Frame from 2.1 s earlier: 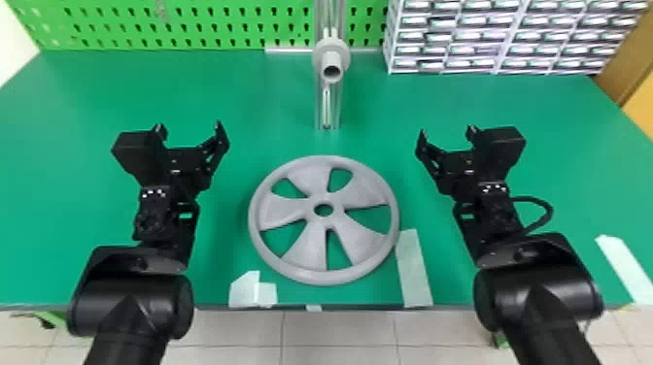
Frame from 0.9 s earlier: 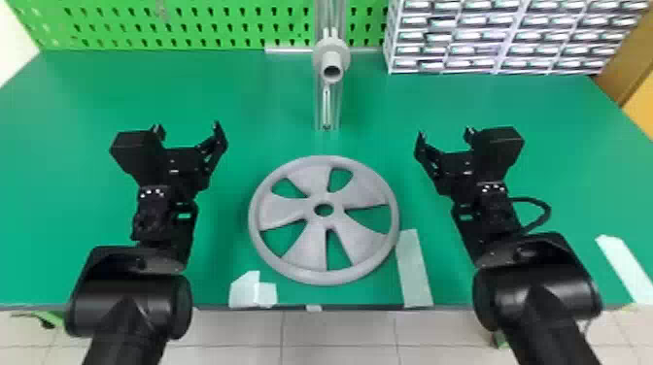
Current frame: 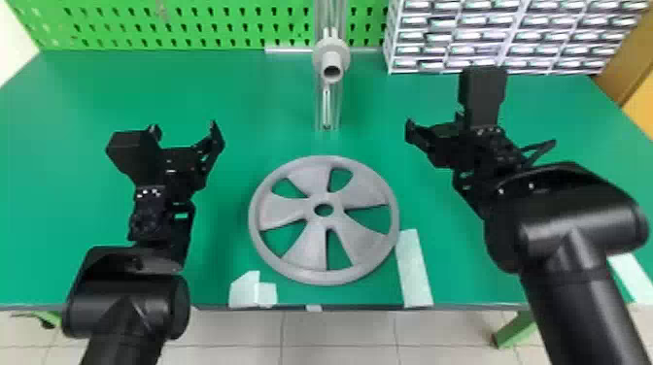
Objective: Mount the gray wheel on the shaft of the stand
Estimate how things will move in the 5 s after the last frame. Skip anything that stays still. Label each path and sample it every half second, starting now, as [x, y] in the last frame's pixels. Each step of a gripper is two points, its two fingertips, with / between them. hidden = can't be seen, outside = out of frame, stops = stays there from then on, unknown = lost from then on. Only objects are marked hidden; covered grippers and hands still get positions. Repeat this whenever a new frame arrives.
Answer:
robot's left gripper: [158, 122]/[211, 119] [155, 121]/[209, 117] [157, 119]/[211, 116] [160, 116]/[214, 114] [163, 114]/[217, 112] [162, 113]/[216, 112] [162, 112]/[217, 111] [164, 110]/[218, 110] stops
robot's right gripper: [414, 118]/[457, 112] [402, 109]/[445, 101] [393, 121]/[436, 111] [389, 131]/[431, 122] [379, 136]/[420, 127] [372, 155]/[410, 146] [375, 162]/[413, 153] [382, 169]/[419, 160] [388, 167]/[424, 157] [387, 168]/[424, 159] [398, 168]/[435, 159]

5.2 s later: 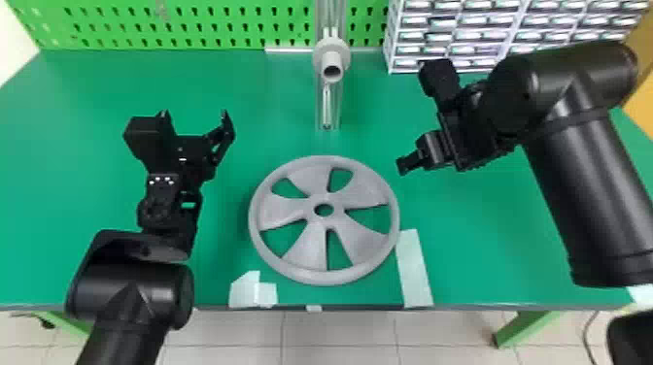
robot's right gripper: [404, 167]/[441, 159] [403, 165]/[440, 156] [407, 165]/[445, 157] [417, 171]/[454, 160] [397, 173]/[433, 160] [381, 181]/[416, 168] [378, 195]/[413, 182] [379, 203]/[413, 192] [382, 205]/[417, 195] stops

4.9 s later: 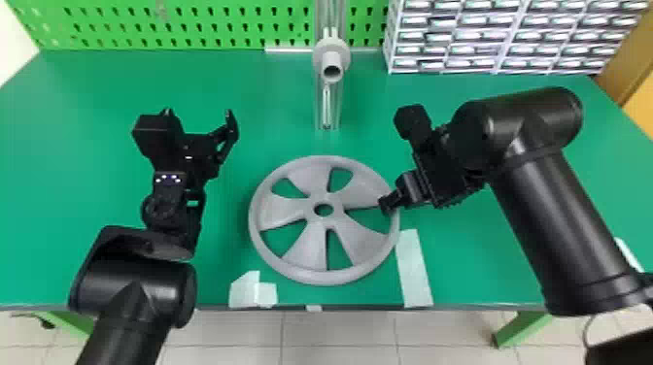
gray spoked wheel: [323, 218] [323, 218] [323, 218] [323, 218] [323, 218] [325, 222] [328, 230] [331, 234] [332, 224] [333, 214] [329, 202]
robot's right gripper: [385, 208]/[420, 199] [381, 211]/[416, 201] [376, 212]/[410, 202] [379, 217]/[407, 209] [382, 218]/[405, 211] [387, 217]/[400, 213] [390, 215]/[395, 214] [390, 213]/[396, 212] [393, 200]/[399, 199] [396, 189]/[401, 187] [394, 171]/[400, 169]

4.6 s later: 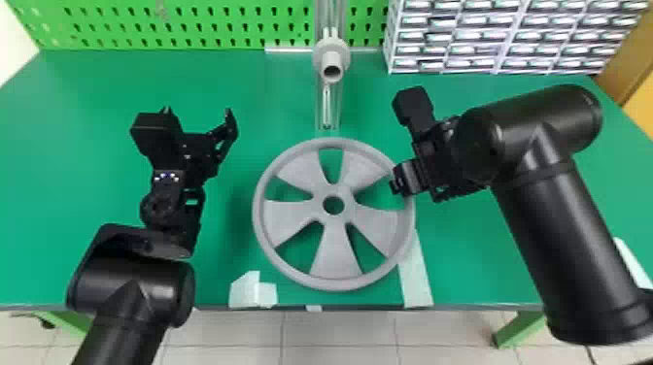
gray spoked wheel: [334, 212] [327, 200] [323, 187] [322, 174] [322, 161] [324, 146] [328, 134] [331, 127] [331, 121] [329, 113] [327, 106]
robot's left gripper: [171, 105]/[226, 107] [166, 107]/[221, 108] [161, 110]/[216, 109] [153, 113]/[208, 110] [151, 114]/[207, 111] [151, 117]/[206, 114] [154, 118]/[212, 115] [164, 125]/[223, 121] [175, 124]/[237, 121] [193, 126]/[252, 124] [204, 135]/[260, 133]
robot's right gripper: [396, 186]/[401, 184] [392, 170]/[398, 168] [388, 164]/[393, 162] [386, 152]/[392, 150] [394, 134]/[401, 132] [401, 119]/[407, 117] [407, 107]/[413, 105] [410, 100]/[417, 98] [411, 94]/[418, 93] [409, 89]/[416, 87] [412, 81]/[419, 79]

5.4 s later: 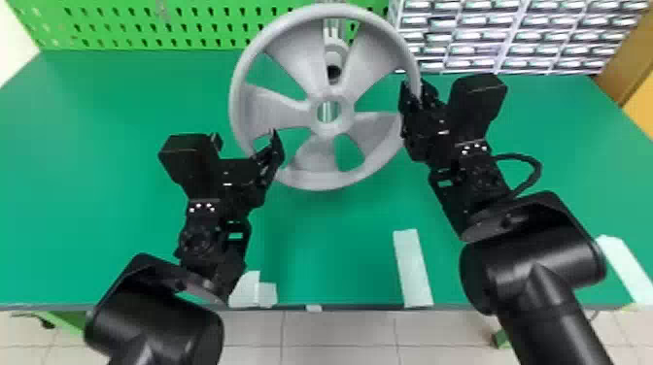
gray spoked wheel: [325, 100] [322, 96] [323, 88] [321, 91] [321, 92] [324, 90] [326, 86] [329, 79] [333, 70] [332, 65] [332, 61]
robot's left gripper: [222, 132]/[274, 130] [237, 129]/[282, 128] [231, 133]/[272, 131] [238, 127]/[268, 126] [235, 118]/[260, 116] [240, 109]/[259, 108] [243, 94]/[261, 93] [248, 82]/[266, 81] [249, 70]/[267, 69] [245, 65]/[264, 65] [242, 61]/[260, 61]
robot's right gripper: [410, 76]/[417, 75] [407, 71]/[414, 70] [411, 65]/[419, 64] [406, 73]/[414, 72] [407, 81]/[414, 80] [411, 81]/[418, 81] [412, 78]/[419, 77] [417, 72]/[425, 72] [420, 67]/[427, 67] stops

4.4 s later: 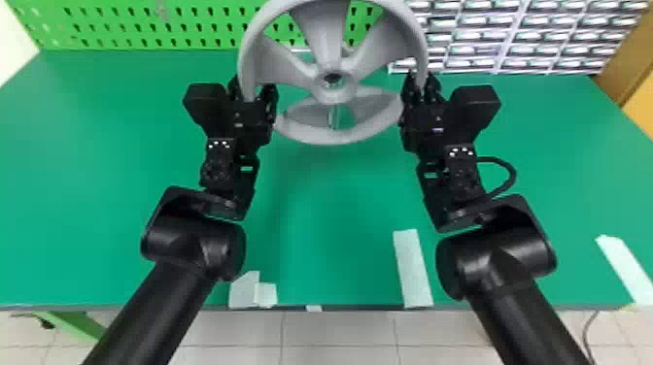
robot's left gripper: [246, 66]/[264, 65] [243, 63]/[261, 62] [236, 57]/[254, 57] [233, 54]/[252, 54] [233, 55]/[251, 55] [230, 59]/[249, 59] [228, 57]/[246, 57] [230, 61]/[248, 61] [229, 60]/[248, 60] [228, 55]/[248, 55] [226, 54]/[246, 54]

